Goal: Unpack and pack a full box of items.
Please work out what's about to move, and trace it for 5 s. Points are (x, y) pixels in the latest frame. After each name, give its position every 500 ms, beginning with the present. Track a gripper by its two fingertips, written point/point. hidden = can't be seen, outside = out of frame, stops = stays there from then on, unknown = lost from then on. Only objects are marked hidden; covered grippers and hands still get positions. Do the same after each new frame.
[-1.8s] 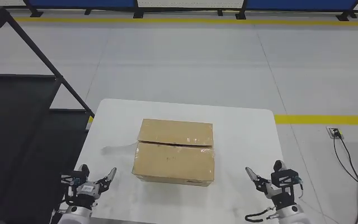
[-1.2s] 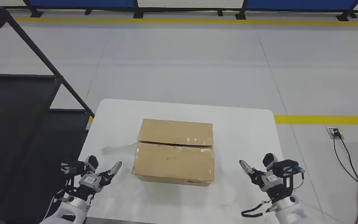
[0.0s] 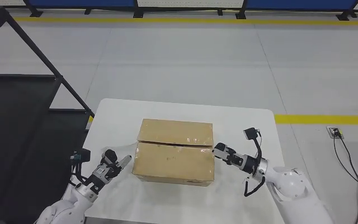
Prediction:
robot's left gripper: (111, 152)/(131, 157) (113, 152)/(132, 158) (108, 149)/(124, 157) (115, 157)/(135, 173) (124, 163)/(143, 184) (131, 164)/(150, 187) (136, 166)/(155, 190) (136, 166)/(155, 189) (135, 165)/(154, 188) (133, 164)/(152, 186) (134, 164)/(153, 185)
robot's right gripper: (213, 151)/(215, 148) (213, 156)/(211, 151) (223, 196)/(211, 172) (215, 216)/(208, 185) (216, 187)/(215, 172) (236, 136)/(223, 150) (231, 133)/(222, 153) (219, 122)/(212, 146) (226, 92)/(215, 115) (216, 84)/(212, 108) (212, 83)/(205, 107)

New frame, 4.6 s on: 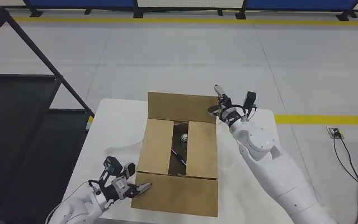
robot's left gripper: (133, 164)/(152, 185) (134, 165)/(153, 185) (132, 167)/(152, 186) (133, 167)/(153, 187) (114, 157)/(135, 173) (108, 156)/(129, 169) (108, 154)/(129, 168) (112, 157)/(132, 174) (124, 160)/(147, 183) (121, 154)/(150, 167) (104, 153)/(132, 159)
robot's right gripper: (217, 84)/(212, 108) (211, 81)/(206, 106) (205, 86)/(205, 112) (205, 87)/(205, 113) (183, 101)/(185, 123) (179, 111)/(184, 132) (163, 130)/(176, 145) (163, 123)/(170, 141) (156, 113)/(160, 133) (142, 119)/(146, 134) (144, 118)/(148, 132)

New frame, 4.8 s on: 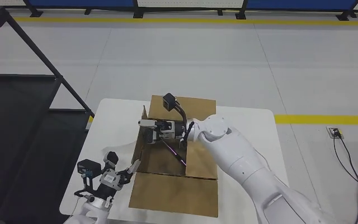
robot's left gripper: (111, 152)/(141, 161) (92, 156)/(120, 160) (91, 163)/(118, 164) (88, 160)/(116, 161) (73, 143)/(107, 155) (151, 144)/(176, 169) (157, 147)/(180, 168) (180, 152)/(199, 164) (192, 146)/(211, 161) (214, 147)/(236, 167) (225, 154)/(249, 173)
robot's right gripper: (140, 122)/(145, 136) (156, 114)/(157, 126) (181, 124)/(174, 126) (187, 127)/(180, 129) (199, 124)/(191, 128) (237, 141)/(223, 138) (238, 142)/(225, 139) (271, 151)/(251, 143) (280, 154)/(257, 145) (305, 157)/(275, 145) (333, 166)/(297, 152)

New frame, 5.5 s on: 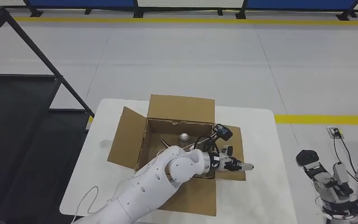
small white bottle: (192, 153) (192, 153) (192, 153) (192, 153) (192, 153) (192, 153) (194, 150) hidden (266, 150) (264, 152) (264, 153)
robot's left gripper: (230, 150)/(255, 169) (194, 122)/(213, 139) (103, 127)/(107, 135) (94, 136)/(92, 144) (92, 135)/(87, 140) stops
robot's right gripper: (342, 165)/(302, 151) (309, 146)/(284, 133) (192, 138)/(208, 130) (182, 143)/(203, 133) (178, 153)/(205, 135) (181, 157)/(202, 143) (188, 147)/(193, 143) (250, 127)/(259, 127) (263, 141)/(270, 143) (263, 148)/(269, 150) (258, 136)/(289, 147)

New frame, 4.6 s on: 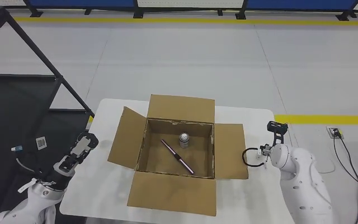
small spray can: (184, 141) (184, 141) (184, 141) (184, 141) (184, 141) (191, 139) (236, 144) (266, 166) (267, 172) (266, 169) (266, 169)
robot's right gripper: (262, 148)/(269, 150) (263, 127)/(297, 141) (180, 136)/(212, 121) (169, 146)/(197, 135) (172, 140)/(191, 134) (175, 135)/(183, 132) (238, 132)/(250, 132) (271, 168)/(281, 172) (268, 166)/(277, 170) (263, 163)/(273, 167) (267, 147)/(300, 162)

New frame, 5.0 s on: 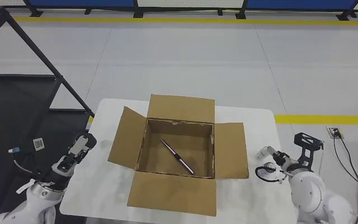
shiny metal rod: (178, 157) (178, 157) (178, 157) (178, 157) (178, 157) (177, 158) (172, 151) (175, 151) (225, 141) (252, 171) (250, 186)
robot's left gripper: (90, 135)/(84, 139) (90, 135)/(84, 139) (72, 137)/(62, 138) stops
robot's right gripper: (267, 147)/(300, 162) (185, 134)/(222, 117) (161, 150)/(186, 133) (168, 158)/(181, 150) (170, 159)/(182, 152) (176, 157)/(176, 156) (169, 149)/(170, 149) (170, 147)/(171, 146) (222, 140)/(223, 140) (253, 171)/(255, 172) (247, 185)/(248, 185)

